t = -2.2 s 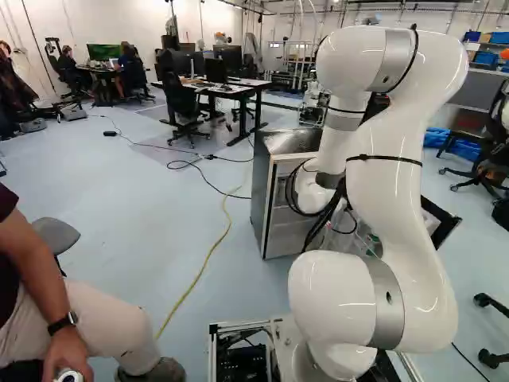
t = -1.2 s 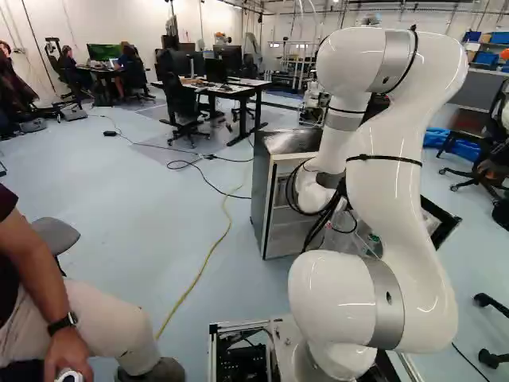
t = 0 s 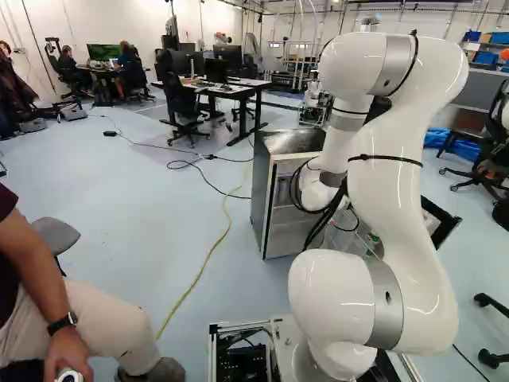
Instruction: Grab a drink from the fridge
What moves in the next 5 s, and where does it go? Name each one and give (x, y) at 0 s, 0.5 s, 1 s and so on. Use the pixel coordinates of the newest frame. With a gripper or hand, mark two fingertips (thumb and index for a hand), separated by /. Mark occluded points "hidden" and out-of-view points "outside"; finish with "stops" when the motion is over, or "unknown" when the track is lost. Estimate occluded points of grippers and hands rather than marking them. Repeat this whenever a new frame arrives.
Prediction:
human hand: (49, 380)/(87, 379) (49, 380)/(87, 379) (51, 380)/(88, 379) (50, 380)/(88, 379) (48, 380)/(88, 378) (51, 380)/(88, 379) (50, 380)/(88, 379) (50, 380)/(88, 379) (57, 380)/(88, 379) (62, 380)/(88, 379) (52, 380)/(88, 379)

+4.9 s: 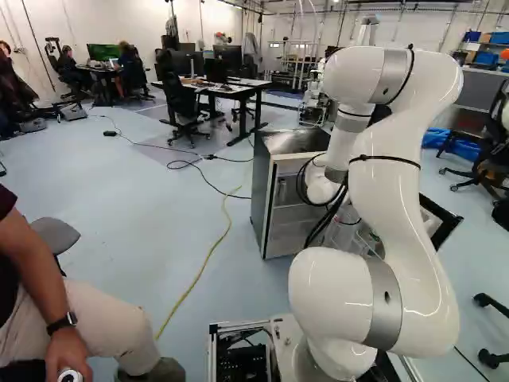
mini fridge door: (386, 227) (386, 227) (385, 227) (384, 228) (381, 229) (378, 231) (376, 232) (374, 232) (371, 233) stops
robot's right gripper: (371, 195)/(383, 204) (373, 196)/(382, 203) (373, 196)/(382, 203) (371, 193)/(380, 200) (367, 189)/(376, 196) (362, 185)/(372, 191) (354, 182)/(365, 187) (347, 179)/(358, 184) (341, 173)/(353, 178) (332, 171)/(343, 176) (323, 170)/(334, 175)

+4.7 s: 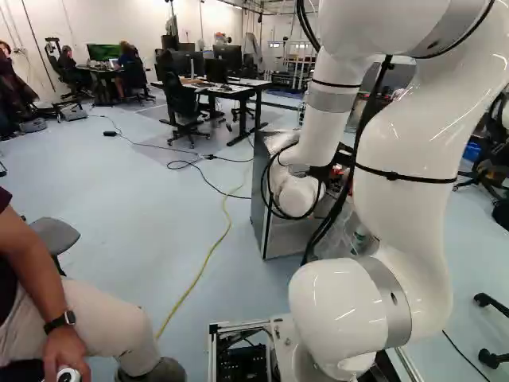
robot's right gripper: (328, 170)/(339, 175) (319, 170)/(330, 174) (314, 167)/(324, 171) (310, 162)/(321, 165) (307, 158)/(318, 160) (305, 154)/(316, 155) (307, 146)/(317, 147) (306, 141)/(316, 142) (304, 137)/(314, 138) (299, 133)/(309, 134) (295, 136)/(304, 137)

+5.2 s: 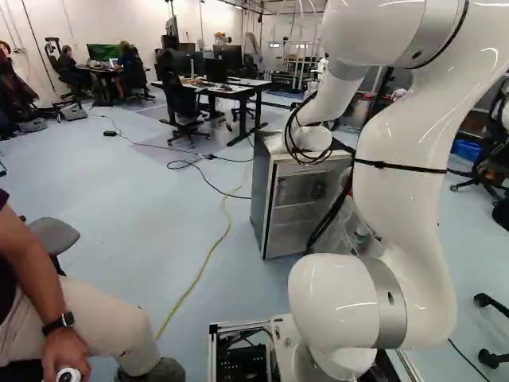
human hand: (49, 380)/(86, 376) (46, 380)/(86, 377) (42, 380)/(86, 378) stops
robot's right gripper: (295, 137)/(304, 138) (291, 137)/(307, 139) (287, 139)/(315, 142) (290, 143)/(320, 147) (301, 147)/(332, 152) (315, 148)/(348, 156) (330, 152)/(363, 164) (343, 155)/(376, 172) (354, 158)/(386, 180) (368, 159)/(400, 183) (383, 160)/(415, 185)

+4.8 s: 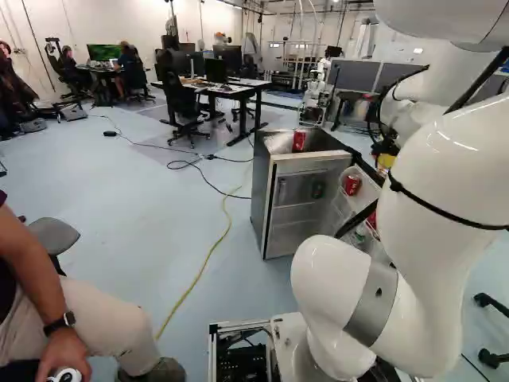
mini fridge door: (368, 234) (368, 234) (368, 234) (368, 234) (368, 234) (368, 234) (368, 234) (368, 234) (363, 235) (355, 236) (348, 236)
robot's right gripper: (377, 160)/(409, 184) (390, 161)/(423, 185) (401, 164)/(432, 190) (404, 168)/(431, 198) (398, 171)/(422, 201) (394, 179)/(418, 208) (392, 184)/(414, 213) (388, 185)/(411, 214) (382, 185)/(405, 215) (376, 186)/(399, 215) (368, 186)/(392, 216)

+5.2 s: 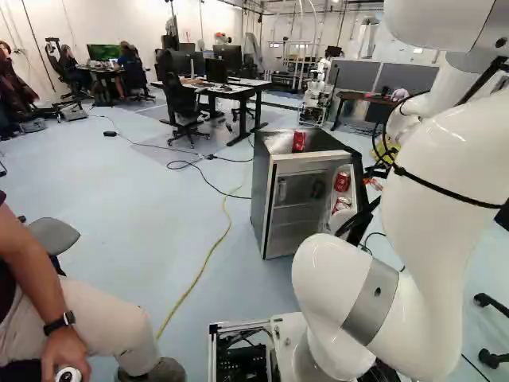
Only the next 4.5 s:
mini fridge door: (344, 236) (333, 235) (321, 232) (315, 228) (312, 226) stops
robot's right gripper: (365, 186)/(389, 216) (354, 186)/(378, 215) (342, 185)/(366, 213) (340, 185)/(364, 212) (339, 186)/(365, 213) (332, 194)/(365, 218) (328, 202)/(366, 217) (330, 210)/(368, 217) (330, 204)/(366, 202) (329, 202)/(362, 195)

